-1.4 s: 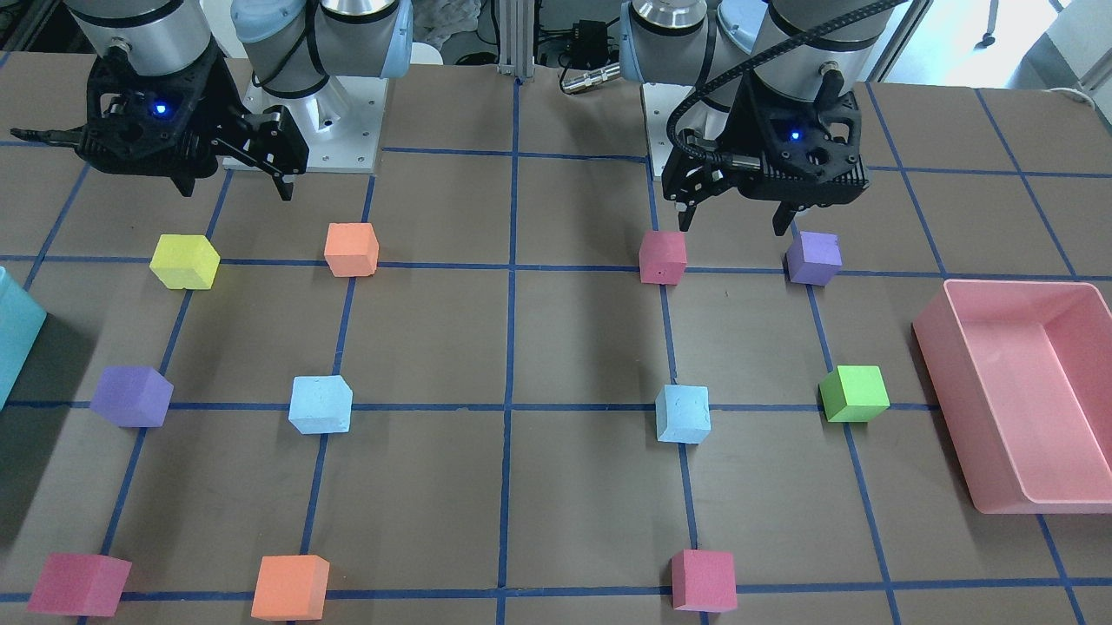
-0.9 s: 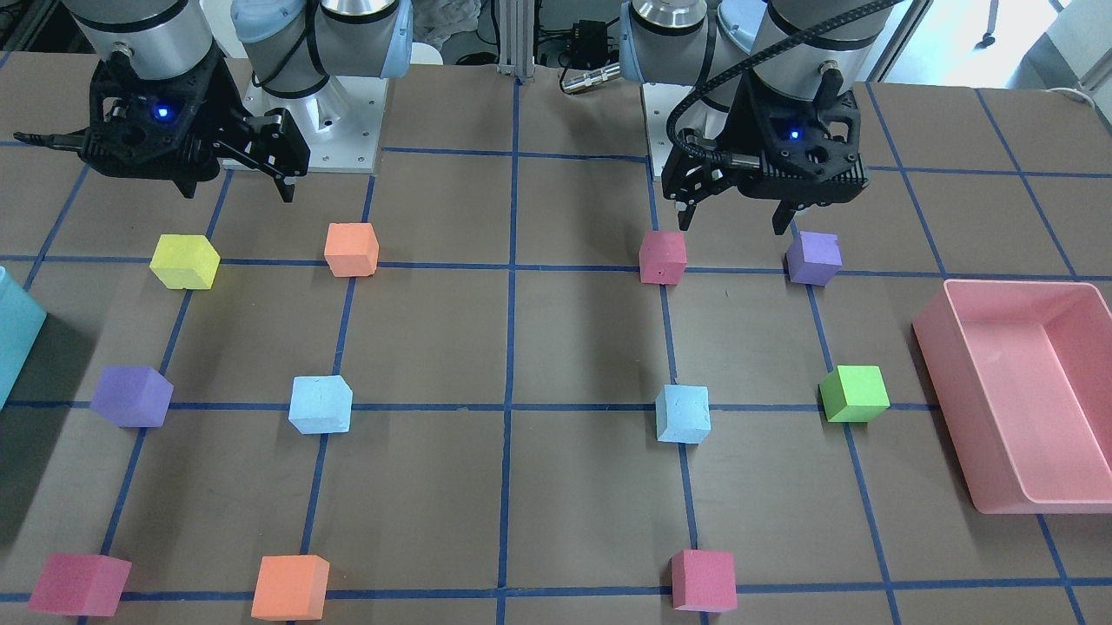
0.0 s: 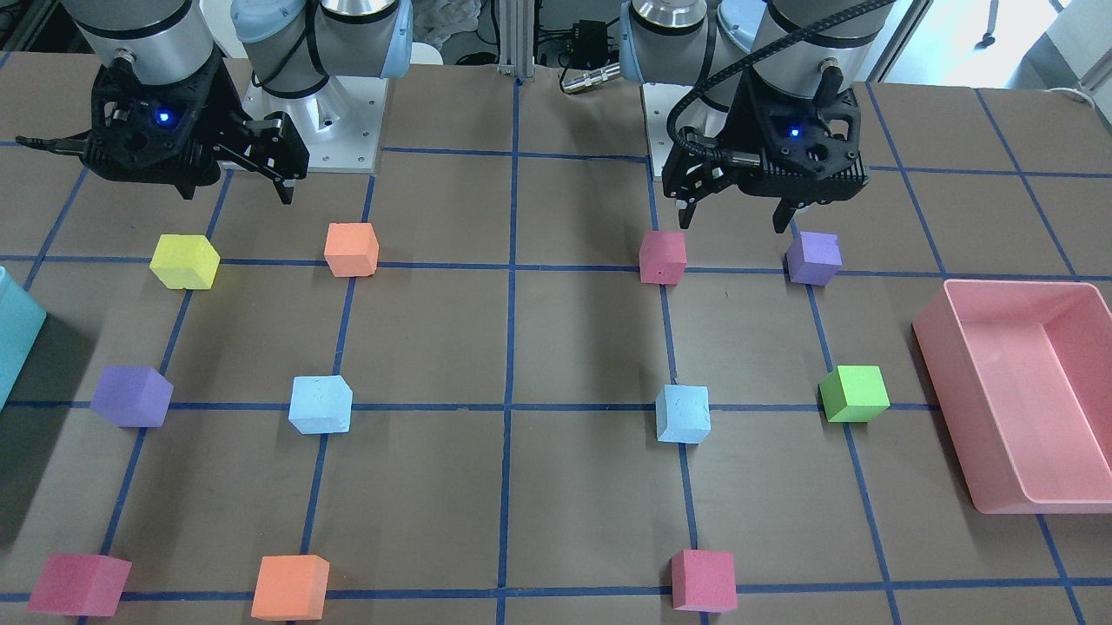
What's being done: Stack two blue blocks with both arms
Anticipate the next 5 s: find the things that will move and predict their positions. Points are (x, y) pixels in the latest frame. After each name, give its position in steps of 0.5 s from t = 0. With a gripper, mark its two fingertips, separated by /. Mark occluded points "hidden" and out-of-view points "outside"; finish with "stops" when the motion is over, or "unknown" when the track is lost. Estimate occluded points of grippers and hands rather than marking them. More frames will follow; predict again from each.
light blue block: (320, 404) (320, 404) (320, 404) (320, 404) (320, 405) (321, 406) (325, 413) (331, 424) (392, 440) (462, 458) (494, 466)
robot's right gripper: (287, 199)/(197, 194) (291, 205)/(202, 201) (299, 305)/(214, 303) (318, 385)/(241, 385) (333, 389)/(262, 393) (347, 397)/(280, 402) (347, 397)/(289, 403) (342, 411)/(301, 414) (426, 441)/(383, 441) (504, 463)/(465, 461) (511, 465)/(474, 463)

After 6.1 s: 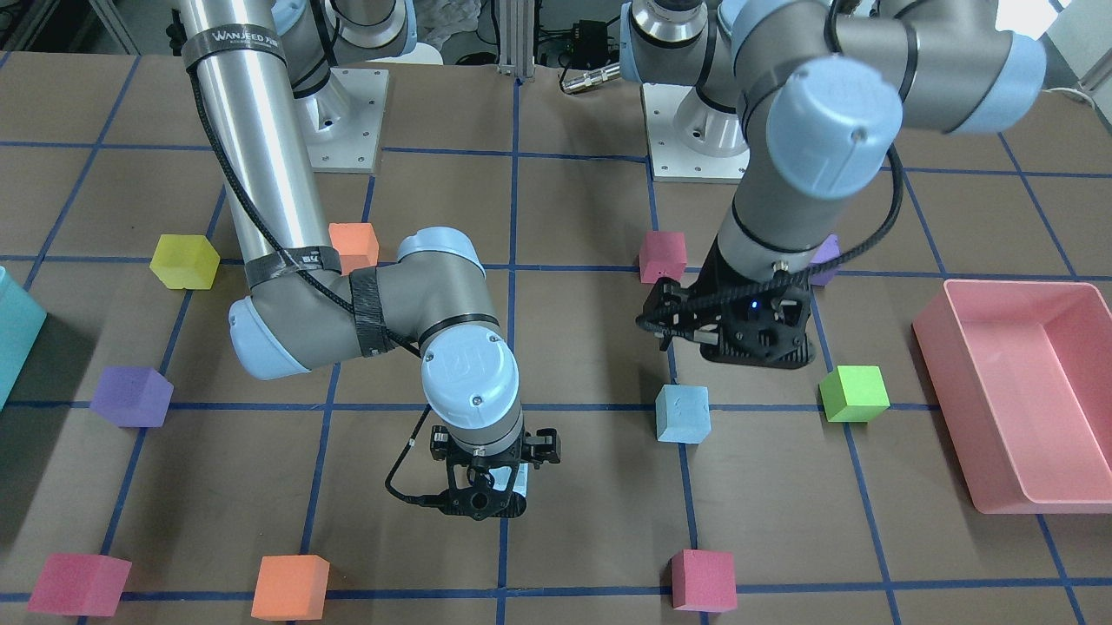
light blue block: (683, 413) (683, 413) (682, 414) (679, 416) (676, 417) (663, 424) (638, 437) (557, 445) (499, 450) stops
robot's left gripper: (743, 351)/(665, 345) (728, 408)/(661, 400) (730, 410)/(667, 406) (717, 411)/(656, 407) (700, 415)/(642, 410) (691, 423)/(655, 419) (658, 442)/(617, 439) (558, 444)/(514, 444) (523, 454)/(480, 455) stops
robot's right gripper: (531, 460)/(469, 458) (527, 447)/(459, 444) (441, 416)/(365, 408) (349, 307)/(269, 304) (314, 226)/(230, 221) (300, 213)/(215, 208) (298, 217)/(212, 212) stops

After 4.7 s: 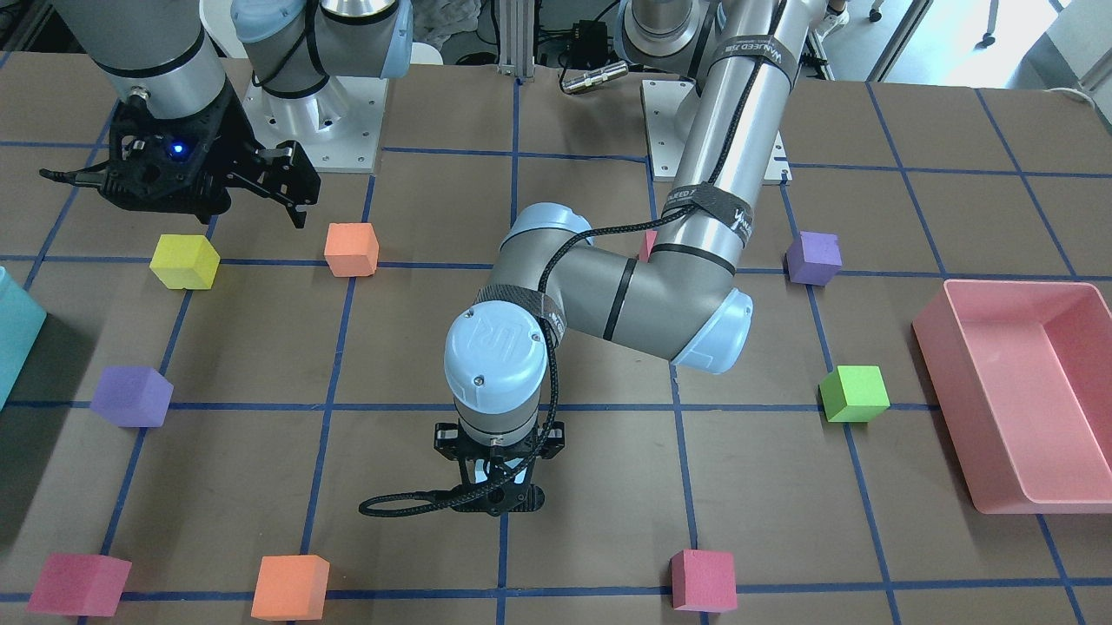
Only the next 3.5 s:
robot's left gripper: (524, 459)/(483, 460) (531, 459)/(479, 461) (541, 447)/(468, 448) (615, 373)/(526, 372) (724, 256)/(628, 246) (754, 190)/(667, 185) (754, 204)/(670, 202) (757, 214)/(673, 212)

